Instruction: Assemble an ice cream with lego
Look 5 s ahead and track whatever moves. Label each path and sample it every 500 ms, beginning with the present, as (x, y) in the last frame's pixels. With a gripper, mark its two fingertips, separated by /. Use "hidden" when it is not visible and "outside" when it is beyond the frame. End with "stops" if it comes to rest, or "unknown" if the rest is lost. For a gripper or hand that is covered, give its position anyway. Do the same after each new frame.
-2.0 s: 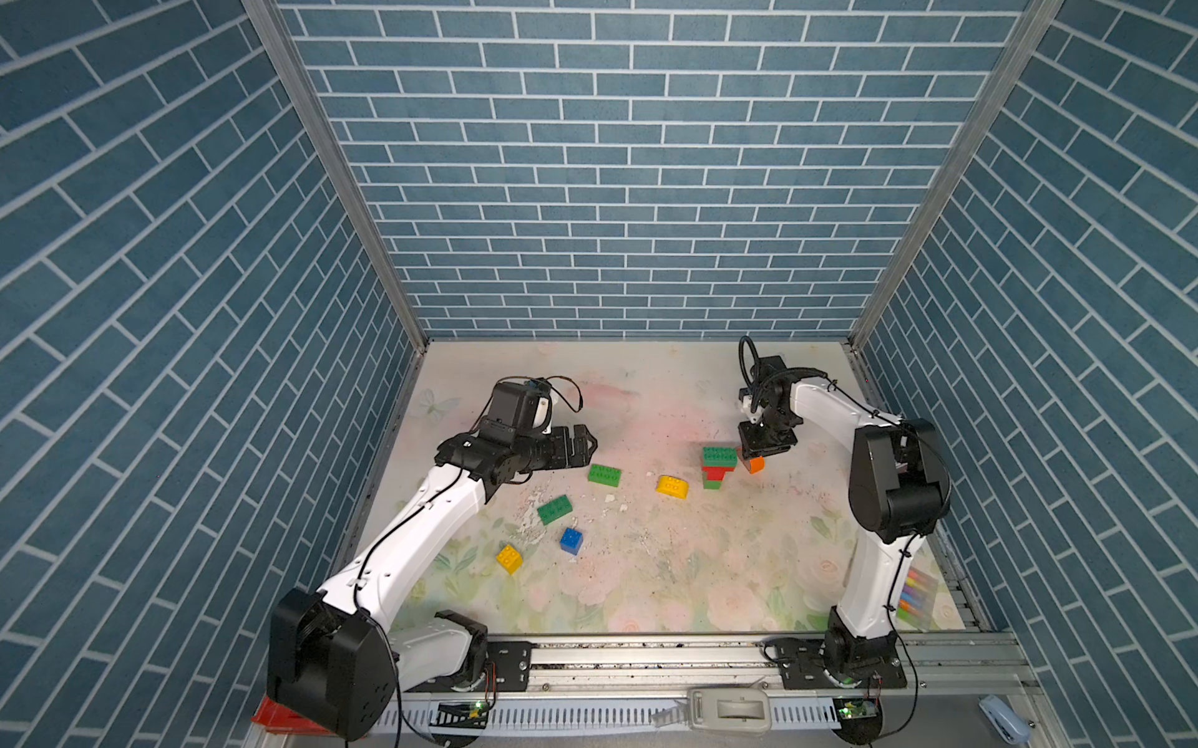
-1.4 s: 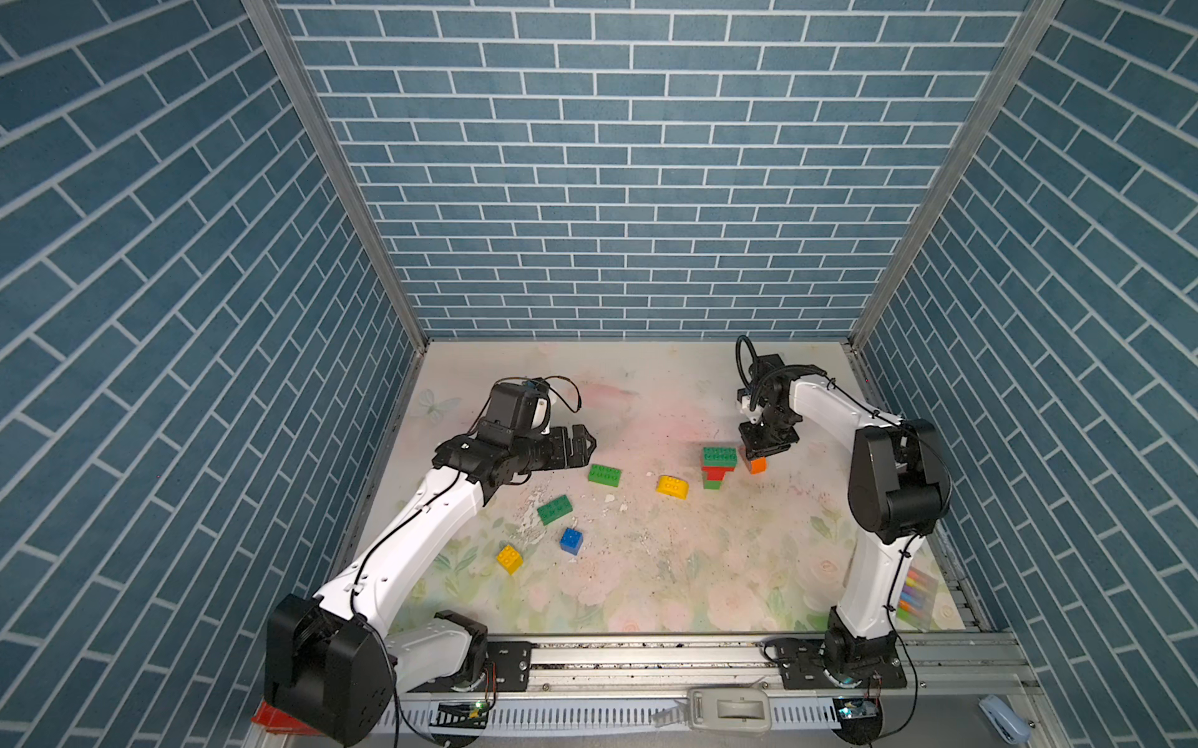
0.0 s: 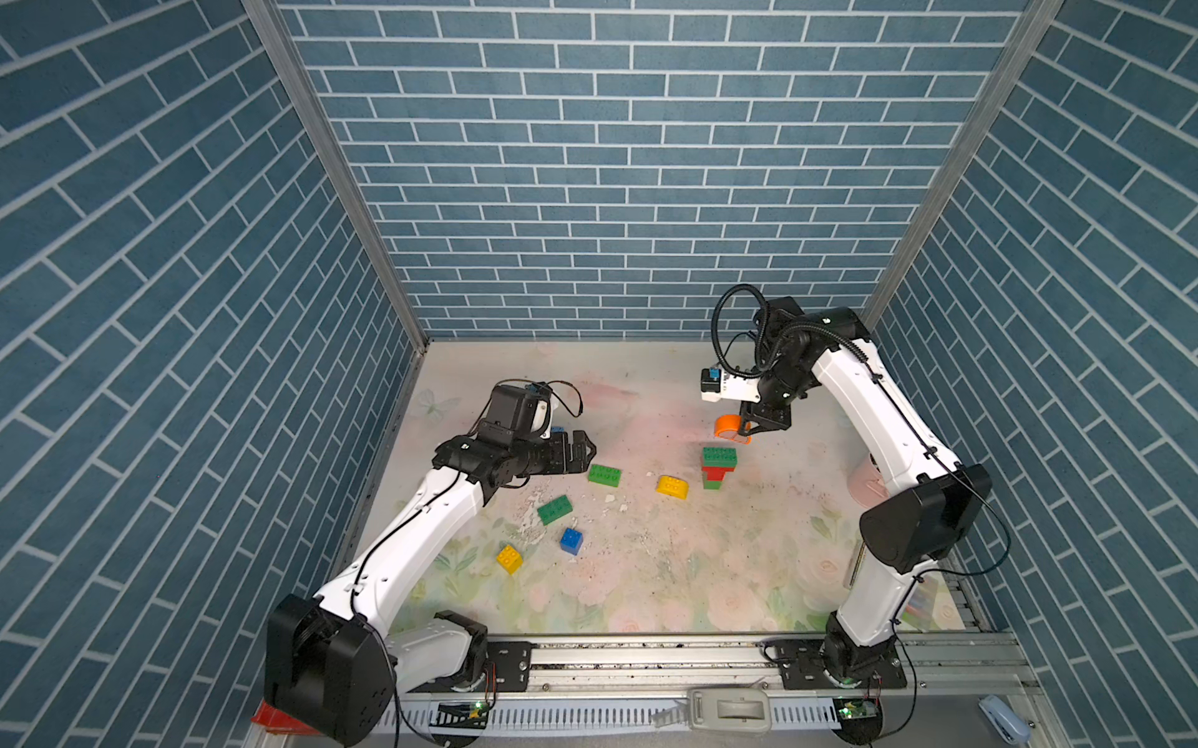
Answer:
orange rounded lego brick: (726, 424) (721, 432) (716, 439) stops
robot's right gripper: (743, 433)/(744, 419) (736, 448)/(735, 434) (730, 445)/(729, 431) (728, 447)/(726, 433) (731, 453)/(729, 439) stops

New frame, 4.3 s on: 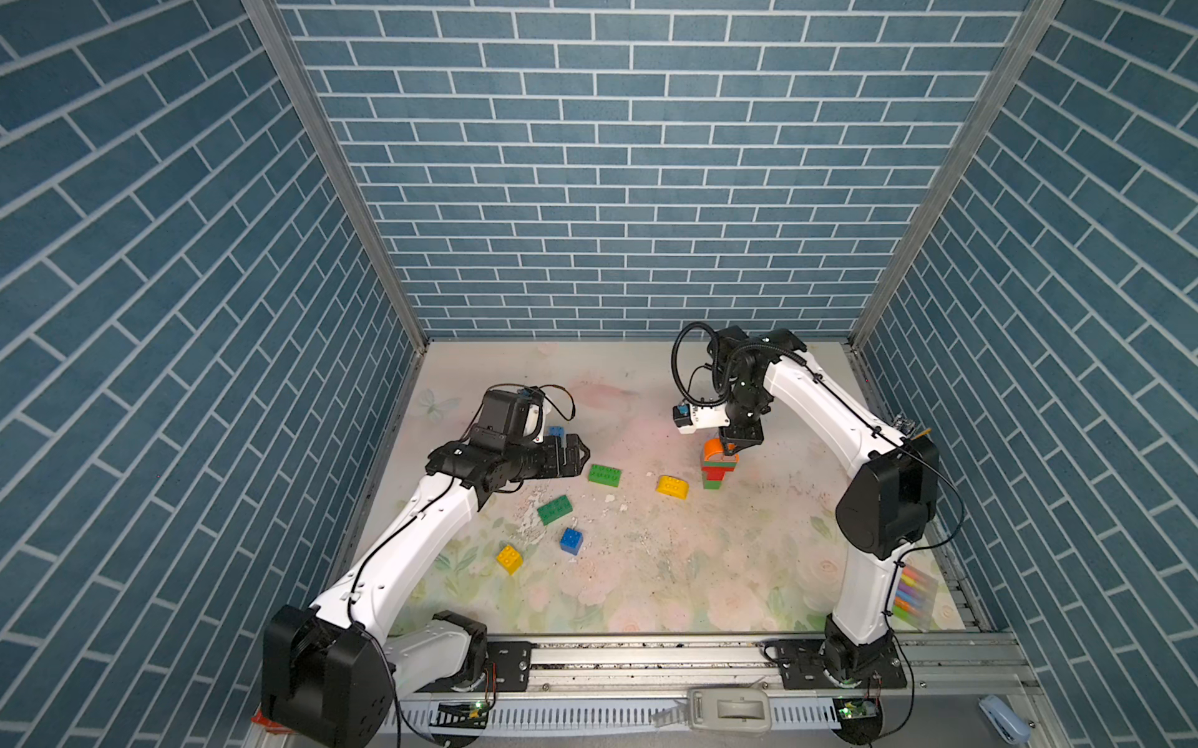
robot's right gripper: (727, 457)/(724, 443) (726, 458)/(724, 445) (725, 459)/(724, 446) (725, 460)/(724, 448) (725, 459)/(724, 447) (725, 457)/(724, 444) (725, 457)/(724, 443) (724, 462)/(723, 447) (722, 479)/(719, 450) (725, 476)/(732, 434) (709, 490)/(748, 459)

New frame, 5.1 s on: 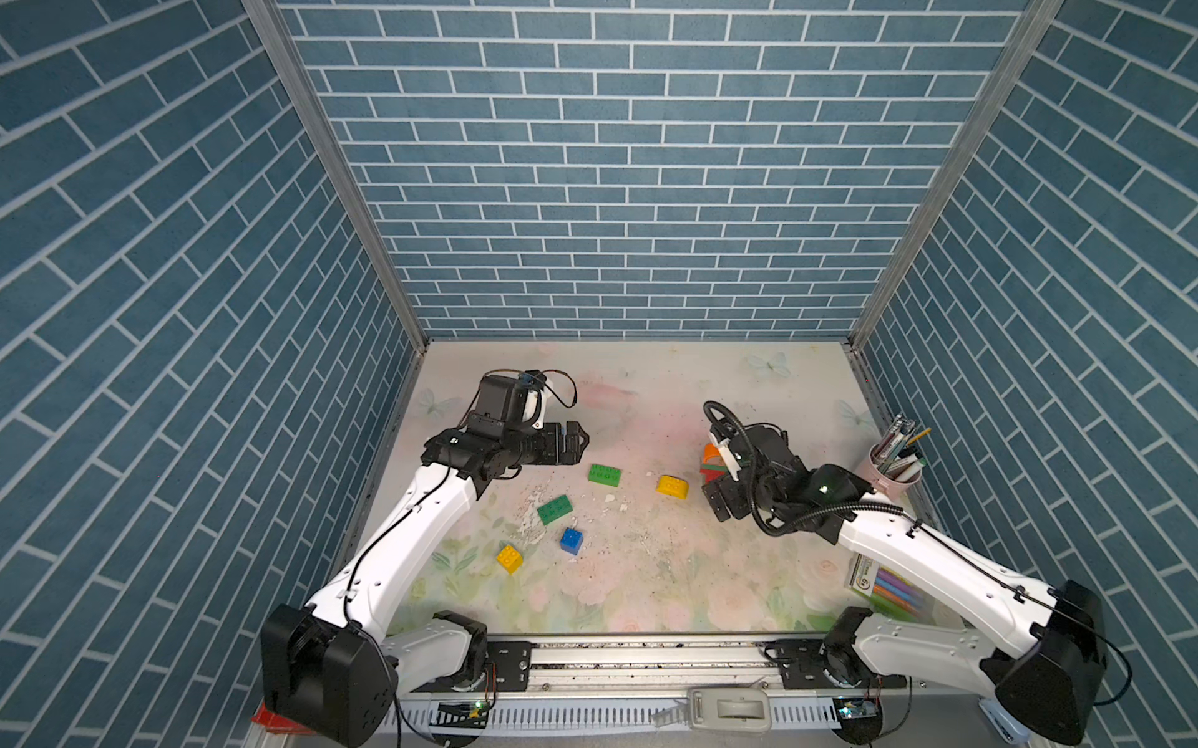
red and green lego stack: (715, 471) (715, 471) (715, 471) (715, 471) hidden hidden hidden hidden (733, 479) (741, 516) (746, 542)
robot's right gripper: (707, 488)/(750, 463) (700, 478)/(747, 467) (696, 470)/(743, 463) (691, 468)/(737, 462) (693, 464)/(736, 459) (698, 464)/(733, 459) (701, 464)/(733, 460) (705, 457)/(738, 450) (715, 458)/(747, 452) (721, 497)/(753, 493) (724, 522)/(755, 519)

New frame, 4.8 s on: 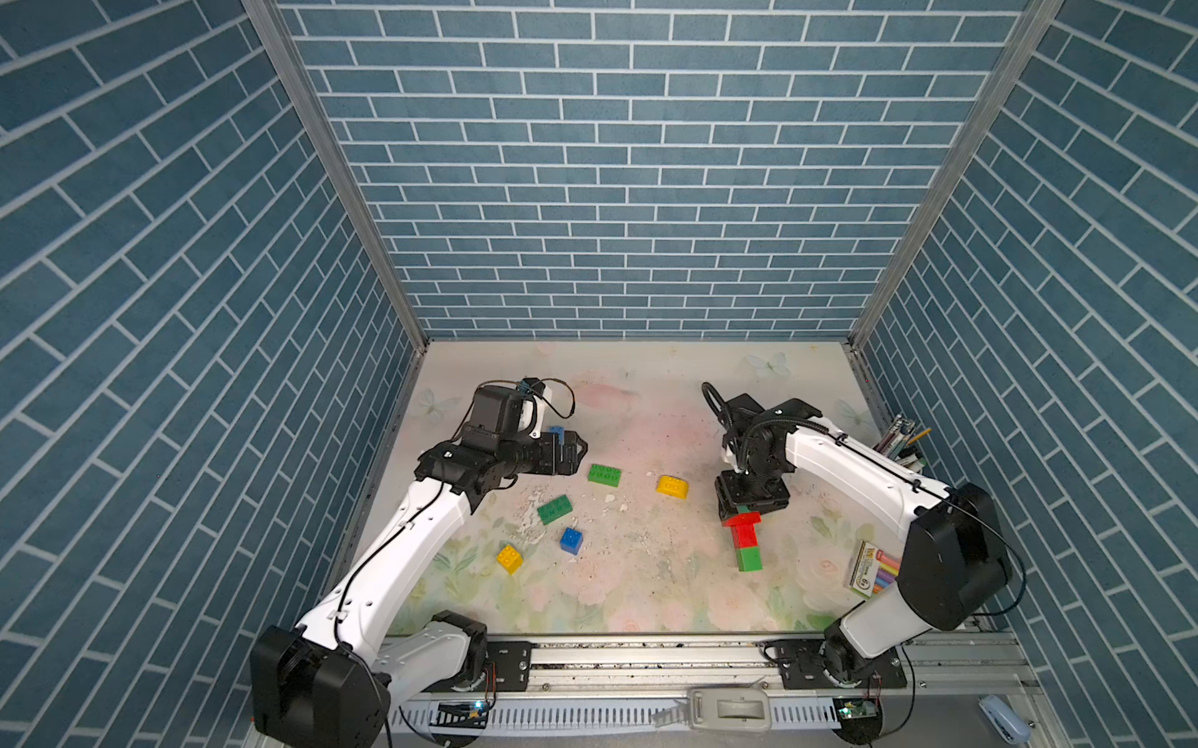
red and green lego stack: (745, 537) (746, 549) (748, 560) stops
blue square lego brick: (571, 540) (571, 540) (571, 540) (571, 540) (571, 540) hidden hidden hidden (584, 537) (594, 527) (593, 525)
robot's left gripper: (542, 445)/(586, 447) (542, 445)/(587, 447) (542, 444)/(587, 447) (542, 445)/(586, 447) (538, 451)/(583, 452) (542, 530)/(587, 532) (555, 546)/(592, 556) (565, 538)/(590, 545) (575, 540)/(590, 544) (588, 524)/(603, 525) (583, 525)/(605, 525)
robot's right gripper: (723, 516)/(755, 513) (725, 532)/(757, 529) (727, 546)/(759, 544) (727, 550)/(759, 548) (722, 544)/(767, 541) (727, 509)/(774, 509) (726, 499)/(772, 503) stops

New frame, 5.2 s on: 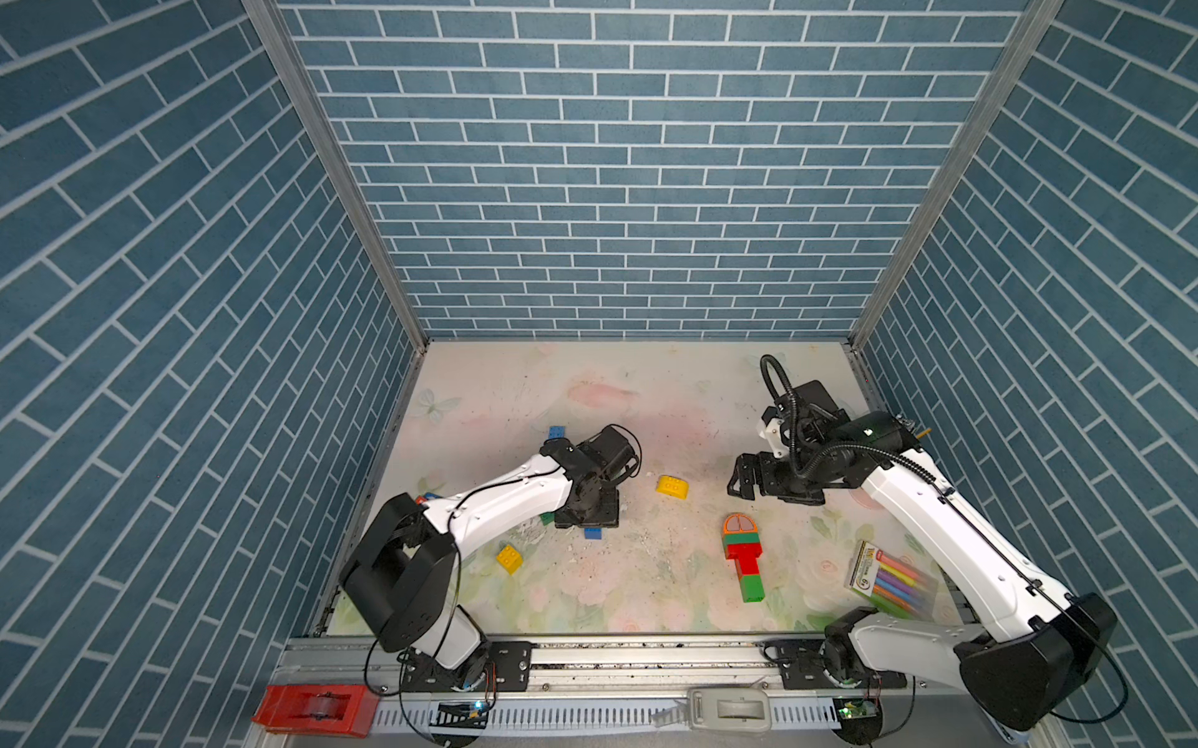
yellow square lego brick: (509, 557) (509, 557) (509, 557) (509, 557) (515, 552) (542, 531) (581, 513) (593, 514) stops
robot's left gripper: (576, 520)/(609, 519) (502, 550)/(547, 534) (496, 575)/(528, 551) (496, 569)/(520, 550) (505, 560)/(520, 548) (531, 516)/(548, 510) (575, 508)/(593, 508) (587, 511)/(603, 512) stops
robot's right gripper: (730, 489)/(777, 494) (722, 483)/(768, 488) (717, 479)/(761, 485) (717, 479)/(761, 485) (716, 476)/(760, 482) (710, 477)/(752, 484) (704, 490)/(741, 504) stops

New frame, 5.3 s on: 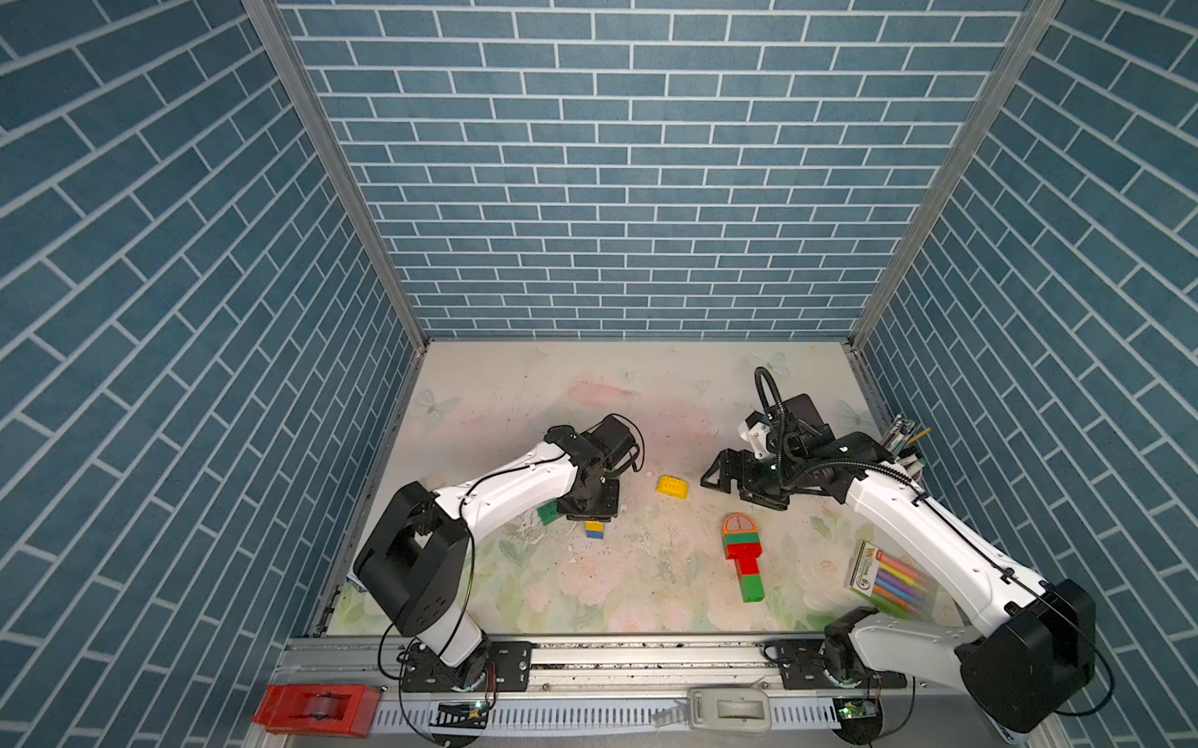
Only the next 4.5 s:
robot's left gripper: (589, 519)/(605, 519) (593, 520)/(609, 518) (592, 517)/(609, 516) (585, 524)/(605, 523) (580, 523)/(608, 521) (561, 510)/(613, 506) (535, 497)/(582, 480) (533, 522)/(574, 504) (538, 517)/(573, 498) (541, 514)/(572, 497)

